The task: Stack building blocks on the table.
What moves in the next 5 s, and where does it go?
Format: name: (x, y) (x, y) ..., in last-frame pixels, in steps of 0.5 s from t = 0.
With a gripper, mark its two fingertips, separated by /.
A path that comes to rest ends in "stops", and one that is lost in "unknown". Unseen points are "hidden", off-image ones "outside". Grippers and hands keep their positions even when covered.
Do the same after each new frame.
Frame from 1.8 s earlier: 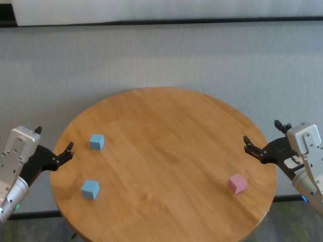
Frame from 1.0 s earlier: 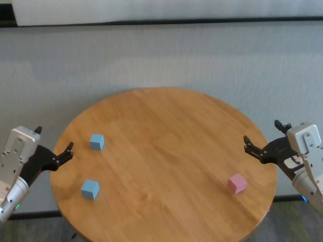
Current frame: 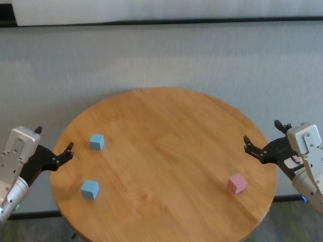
robot's left gripper: (42, 125)/(71, 140) (45, 125)/(73, 143) (52, 130)/(78, 150) (60, 139)/(83, 159) (67, 148)/(89, 168) (79, 155)/(100, 176) (86, 162)/(105, 183) (86, 166)/(105, 187) (86, 168)/(105, 188) (87, 170)/(105, 190) (87, 171)/(105, 191)

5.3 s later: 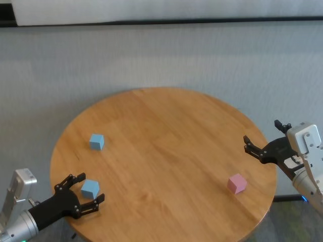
light blue cube: (90, 190) (90, 190) (90, 190) (91, 190) (91, 191) (91, 184) (99, 168) (114, 155) (128, 156) (143, 164) (150, 166)
robot's left gripper: (86, 173)/(104, 192) (87, 174)/(105, 193) (89, 175)/(106, 193) (91, 177)/(104, 191) (93, 179)/(103, 189) (92, 172)/(102, 182) (101, 155)/(111, 166) (116, 143)/(125, 154) (134, 144)/(142, 155) (148, 154)/(156, 166) (157, 157)/(165, 169)

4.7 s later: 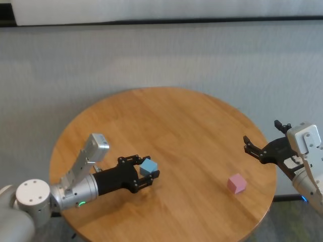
light blue cube: (148, 168) (151, 165) (154, 162) (156, 169) (155, 176) (152, 179) stops
robot's left gripper: (152, 156)/(160, 168) (160, 157)/(167, 169) (160, 156)/(167, 167) (159, 155)/(167, 167) (159, 155)/(170, 172) (155, 150)/(168, 171) (135, 138)/(151, 159) (111, 135)/(128, 155) (97, 142)/(116, 161) stops
robot's right gripper: (244, 140)/(272, 125) (244, 140)/(272, 125) (244, 140)/(272, 125) (244, 140)/(272, 125) (244, 140)/(272, 125) (244, 140)/(272, 125) (244, 140)/(272, 125) (244, 140)/(272, 125) (244, 140)/(272, 125) (243, 137)/(271, 122) (250, 142)/(277, 124)

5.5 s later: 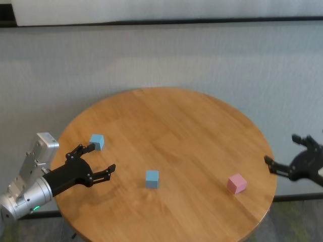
robot's right gripper: (262, 161)/(287, 143) (263, 178)/(287, 160) (257, 191)/(281, 172) (245, 198)/(269, 179) (237, 196)/(261, 178) (234, 197)/(259, 180) (229, 198)/(255, 184) (224, 196)/(250, 183) (223, 192)/(248, 180) stops

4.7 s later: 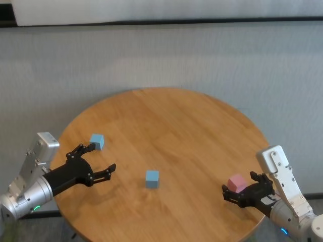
pink cube: (237, 184) (237, 184) (237, 183) (238, 183) (240, 183) (224, 178) (204, 176) (183, 173) (170, 174) (165, 174) (159, 173)
robot's right gripper: (222, 190)/(248, 178) (222, 189)/(247, 178) (223, 189)/(247, 178) (227, 187)/(245, 179) (229, 185)/(239, 181) (211, 183)/(220, 178) (187, 184)/(194, 177) (173, 181)/(181, 174) (163, 180)/(170, 173) (156, 180)/(164, 173) (150, 179)/(158, 173)

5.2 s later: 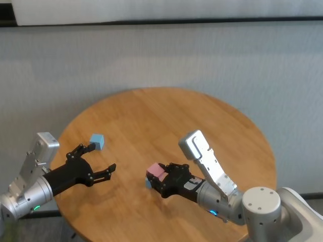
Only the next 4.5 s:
robot's right gripper: (148, 179)/(156, 172) (147, 178)/(155, 171) (146, 177)/(154, 171) (145, 177)/(153, 170) (145, 176)/(153, 169) (145, 175)/(153, 169) (145, 175)/(153, 168) (143, 176)/(153, 168) (138, 176)/(156, 163) (143, 166)/(167, 149)

